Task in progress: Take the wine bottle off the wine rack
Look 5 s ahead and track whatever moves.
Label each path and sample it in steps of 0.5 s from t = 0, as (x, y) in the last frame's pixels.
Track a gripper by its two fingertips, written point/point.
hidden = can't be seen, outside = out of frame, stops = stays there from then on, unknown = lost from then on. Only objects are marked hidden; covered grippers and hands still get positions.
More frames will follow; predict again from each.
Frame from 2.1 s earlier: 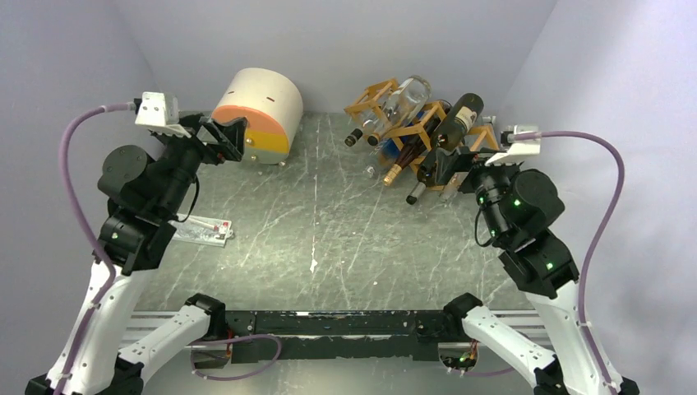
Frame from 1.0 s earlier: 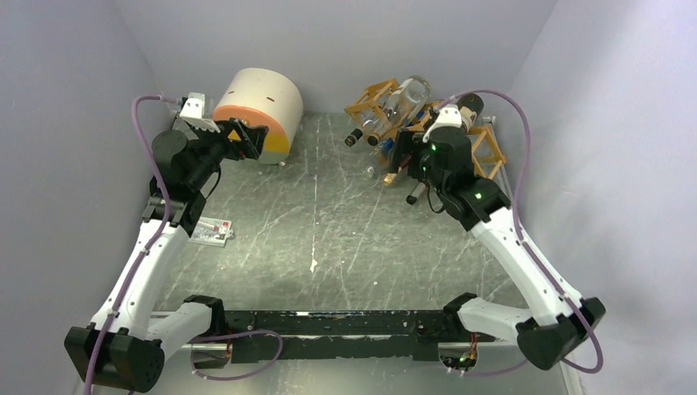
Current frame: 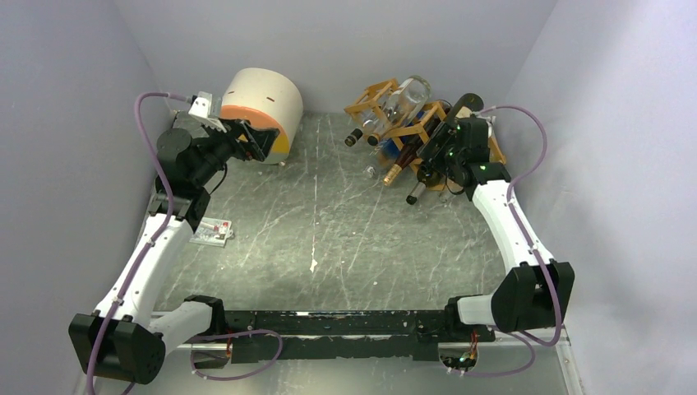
dark green wine bottle: (455, 127) (455, 127) (455, 124) (448, 124) (440, 124) (416, 136) (369, 179) (343, 221) (339, 228) (338, 229) (326, 228)
robot's left gripper: (251, 122)/(278, 130) (254, 123)/(281, 132) (254, 123)/(281, 132) (255, 124)/(281, 133) (259, 125)/(285, 134) (276, 133)/(296, 142) (291, 151)/(306, 167) (320, 185)/(335, 199) (357, 205)/(367, 235) (360, 212)/(368, 236) (336, 202)/(350, 225)
robot's right gripper: (420, 151)/(440, 166) (417, 145)/(430, 159) (424, 151)/(429, 159) (427, 149)/(432, 156) (432, 150)/(438, 156) (423, 174)/(430, 178) (398, 194)/(404, 196) (367, 216)/(374, 217) (364, 222)/(371, 222) (367, 223)/(374, 222) (374, 192)/(399, 189)

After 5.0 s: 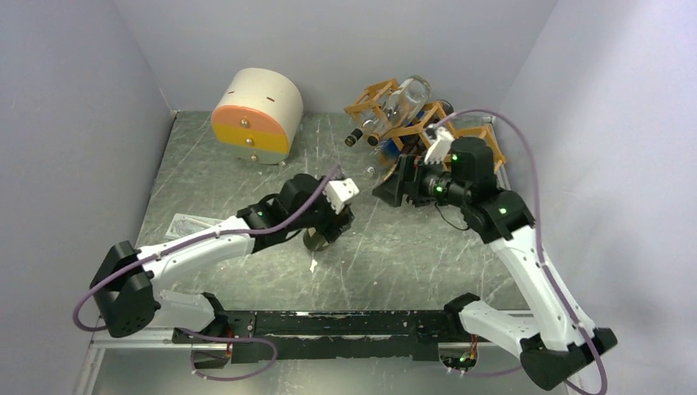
dark green wine bottle: (326, 228) (267, 170) (252, 168) stops
robot's left gripper: (335, 201)/(349, 224) (252, 145)/(279, 146) (230, 150)/(256, 147) (234, 149)/(262, 146) (222, 129)/(255, 124) (233, 115)/(266, 120) (260, 119)/(290, 134) (278, 125)/(304, 144) (292, 131)/(316, 151) stops
robot's right gripper: (375, 191)/(400, 188) (403, 186)/(434, 186) (404, 188)/(435, 189) (395, 193)/(424, 196) (396, 192)/(426, 196) (398, 183)/(429, 188) (380, 159)/(410, 168) (400, 165)/(431, 174) (383, 149)/(410, 161) (373, 124)/(390, 141) (373, 119)/(383, 134)

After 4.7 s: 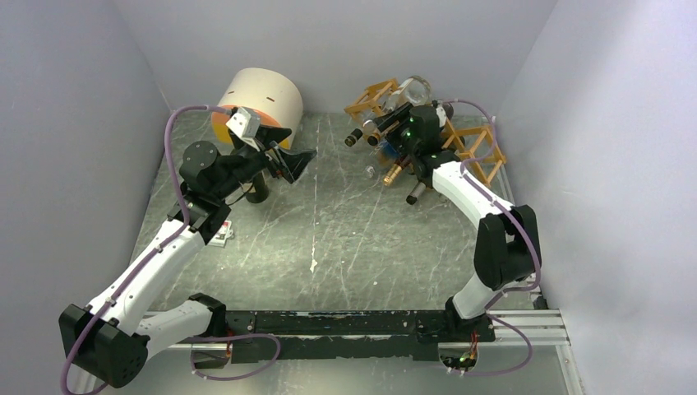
clear bottle with black cap: (401, 107) (401, 107) (401, 107) (396, 111) (393, 114) (399, 114) (401, 120) (391, 137) (373, 169) (357, 212) (349, 239)
robot's left gripper: (293, 131)/(316, 151) (293, 131)/(316, 151) (294, 132)/(316, 151) (295, 133)/(318, 151) (297, 134)/(319, 152) (298, 134)/(320, 153) (299, 135)/(321, 154) (305, 139)/(325, 157) (319, 146)/(337, 168) (362, 204)/(361, 240) (375, 225)/(372, 261)
robot's right gripper: (375, 120)/(387, 135) (372, 121)/(380, 134) (373, 122)/(378, 132) (372, 130)/(377, 139) (374, 132)/(376, 141) (383, 131)/(383, 140) (387, 136)/(388, 145) (377, 155)/(379, 165) (367, 188)/(371, 198) (359, 225)/(366, 232) (365, 251)/(374, 255)

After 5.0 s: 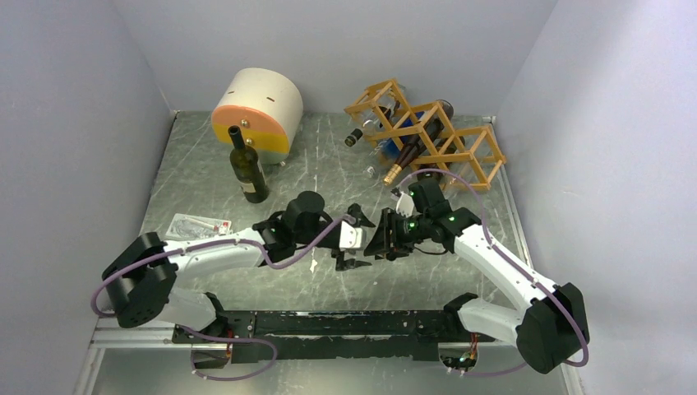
clear bottle with black cap: (348, 240) (346, 241) (341, 233) (330, 221) (300, 191) (290, 178) (286, 175) stops
robot's left gripper: (376, 229)/(371, 265) (375, 233)/(373, 261) (376, 223)/(377, 239) (351, 196)/(358, 209) (297, 158)/(308, 163) (284, 145)/(294, 149) (280, 139)/(293, 145) (268, 116)/(297, 130) (270, 110)/(297, 130) (281, 114)/(305, 137) (302, 124)/(320, 145)
robot's right gripper: (365, 253)/(374, 255) (364, 251)/(372, 252) (364, 231)/(381, 229) (414, 186)/(445, 189) (412, 197)/(444, 201) (410, 203)/(442, 208) (401, 206)/(431, 212) (401, 208)/(431, 215) (406, 205)/(438, 215) (426, 184)/(459, 197) (434, 182)/(459, 198)

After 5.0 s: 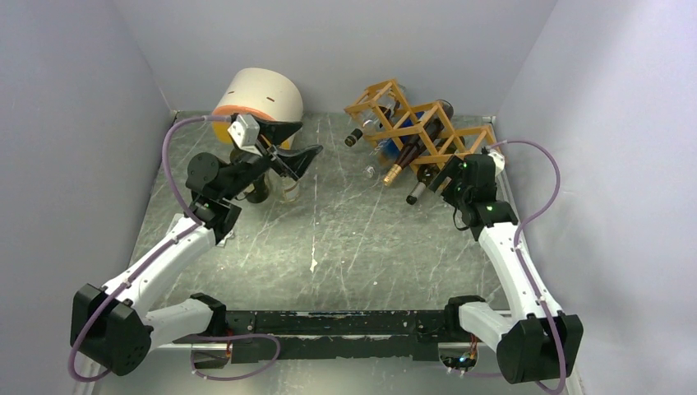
clear unlabelled glass bottle: (467, 159) (467, 159) (467, 159) (467, 160) (464, 165) (458, 177) (449, 189) (425, 208) (396, 228) (376, 244) (370, 249)
robot's left gripper: (303, 124)/(322, 146) (308, 128)/(328, 152) (311, 129)/(331, 154) (311, 129)/(331, 154) (313, 130)/(332, 155) (315, 131)/(334, 156) (328, 140)/(345, 166) (342, 151)/(357, 180) (389, 210)/(391, 246) (397, 236)/(395, 274) (395, 243)/(394, 264)
robot's right gripper: (434, 181)/(458, 197) (436, 187)/(454, 201) (437, 185)/(452, 196) (439, 187)/(448, 195) (439, 197)/(446, 204) (438, 211)/(445, 217) (438, 215)/(445, 222) (426, 236)/(434, 241) (412, 254)/(419, 255) (403, 267)/(410, 268) (401, 267)/(408, 267)

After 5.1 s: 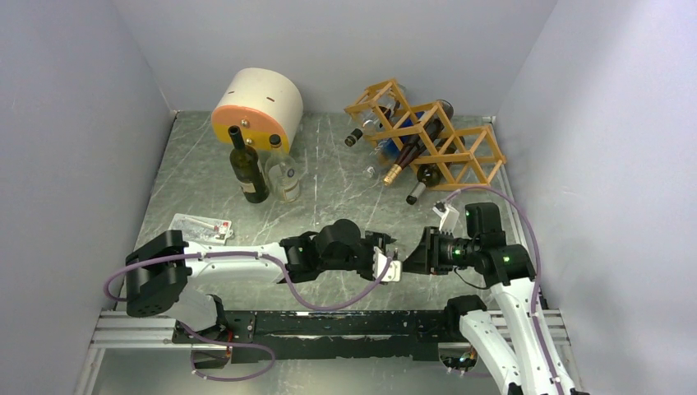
clear unlabelled glass bottle: (369, 249) (363, 240) (333, 182) (316, 152) (311, 157) (307, 161) stops
robot's left gripper: (395, 242)/(394, 265) (388, 232)/(390, 253) (351, 176)/(363, 193) (314, 143)/(329, 154) (312, 151)/(326, 161) (308, 154)/(323, 163) (305, 153)/(321, 161) (305, 154)/(321, 162) (304, 153)/(322, 162) (303, 148)/(325, 158) (298, 138)/(327, 151)
robot's right gripper: (401, 267)/(408, 267) (403, 242)/(427, 240) (423, 221)/(453, 223) (417, 223)/(446, 226) (416, 226)/(445, 229) stops

